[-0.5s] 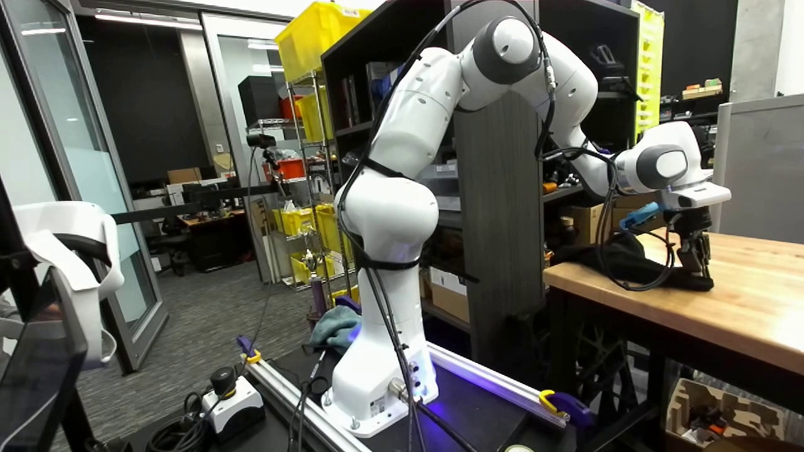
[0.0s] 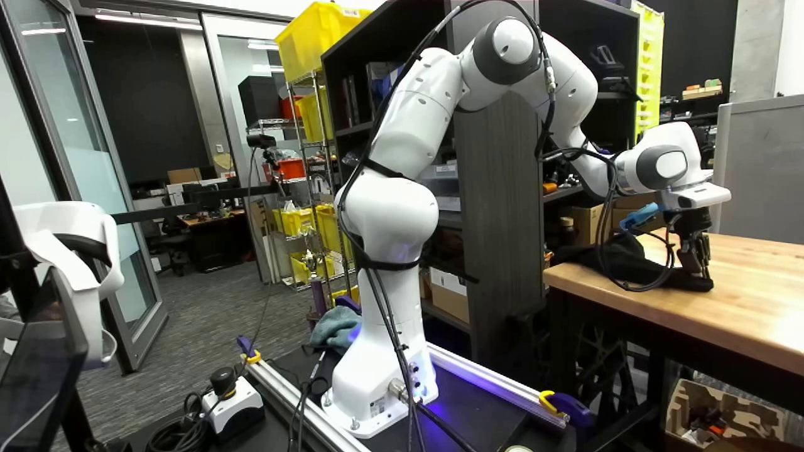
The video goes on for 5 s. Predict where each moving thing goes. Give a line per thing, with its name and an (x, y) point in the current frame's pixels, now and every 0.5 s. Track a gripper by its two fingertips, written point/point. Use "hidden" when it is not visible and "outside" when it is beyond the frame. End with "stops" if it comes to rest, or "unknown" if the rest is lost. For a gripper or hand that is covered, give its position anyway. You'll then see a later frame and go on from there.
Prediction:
black cloth: (631, 264) (631, 264) (632, 264) (633, 264) (654, 262) (692, 263) (717, 266) (718, 267) (702, 265) (681, 265) (660, 266)
gripper: (703, 286)/(707, 282) (703, 287)/(709, 278) (702, 288)/(711, 276) (712, 286)/(715, 281) (745, 271)/(746, 271) outside outside outside (789, 263)/(790, 262) (746, 262)/(746, 261) (700, 263)/(701, 262)

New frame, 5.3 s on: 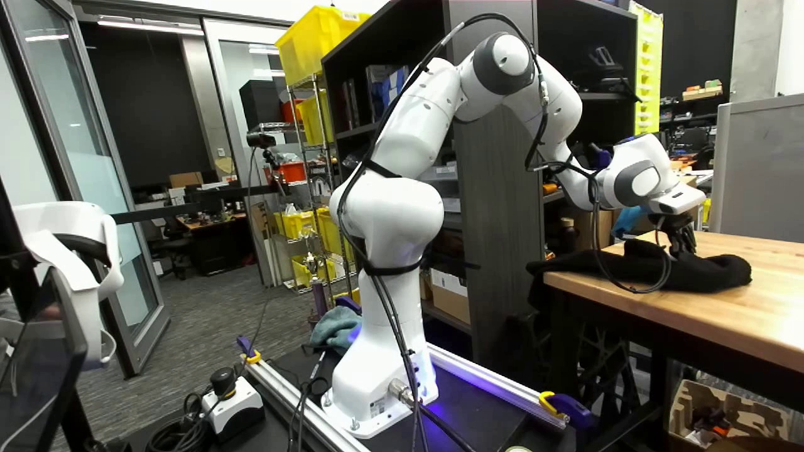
black cloth: (649, 267) (657, 269) (665, 271) (654, 268) (654, 268) (667, 272) (679, 276) (664, 271) (649, 266) stops
gripper: (698, 266)/(698, 266) (791, 289)/(791, 288) (781, 273)/(782, 273) (722, 256)/(723, 256) (697, 265)/(698, 265) (776, 292)/(776, 291) outside (773, 268)/(773, 268) (711, 252)/(712, 252) (703, 258)/(704, 257) (711, 264)/(712, 264)

